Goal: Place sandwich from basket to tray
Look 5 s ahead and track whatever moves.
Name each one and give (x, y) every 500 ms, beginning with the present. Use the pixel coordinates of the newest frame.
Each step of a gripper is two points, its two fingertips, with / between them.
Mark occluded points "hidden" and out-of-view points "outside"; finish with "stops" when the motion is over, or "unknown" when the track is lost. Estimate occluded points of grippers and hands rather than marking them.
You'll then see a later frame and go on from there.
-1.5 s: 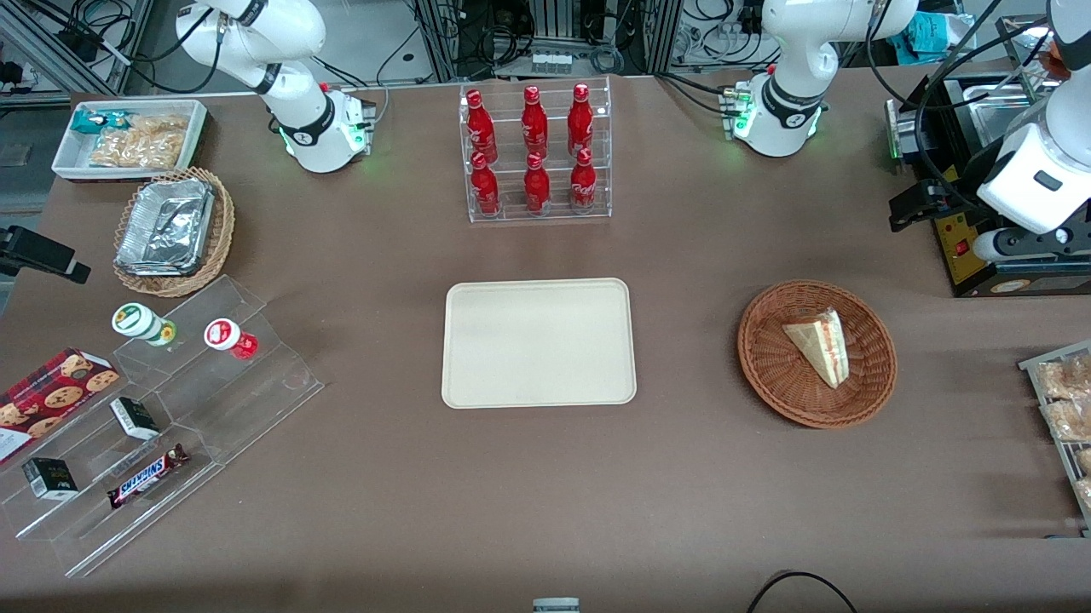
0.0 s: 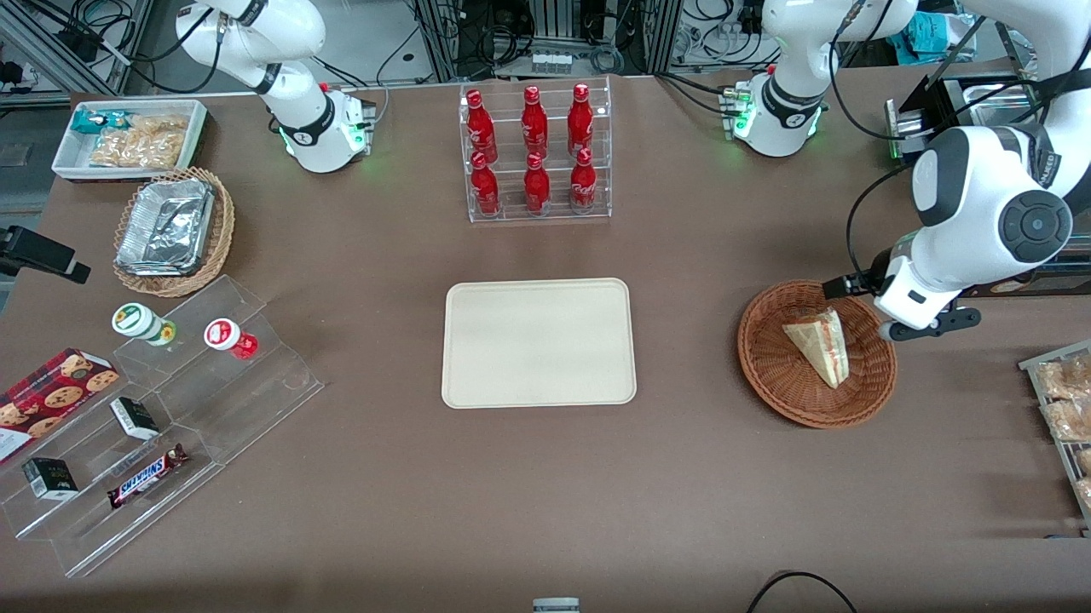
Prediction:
triangular sandwich: (820, 346) (820, 346) (820, 346) (785, 346) (728, 347) (671, 347) (601, 342) (557, 332) stops
gripper: (830, 294)/(881, 283) (823, 323)/(862, 300) (808, 344)/(843, 320) (808, 339)/(826, 326) (789, 328)/(802, 322) (682, 323)/(690, 322) (587, 324)/(595, 323) (554, 313)/(562, 312) (539, 316)/(570, 313) (562, 313)/(610, 304) (646, 323)/(696, 312)

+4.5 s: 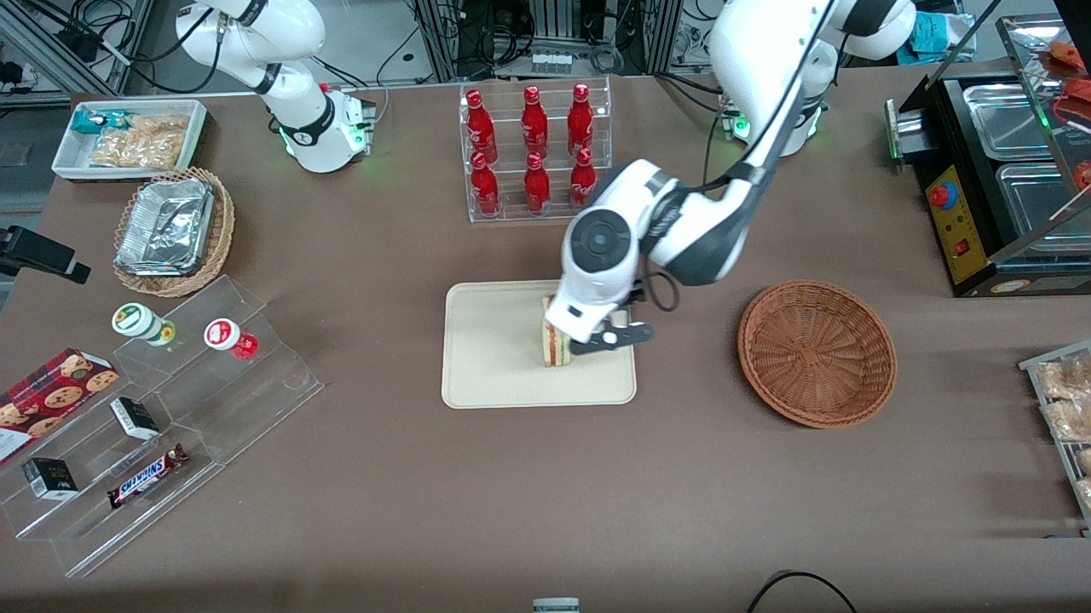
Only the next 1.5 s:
gripper: (572, 314)/(621, 304) (654, 321)/(705, 311) (768, 279)/(826, 274) (881, 244)/(949, 241)

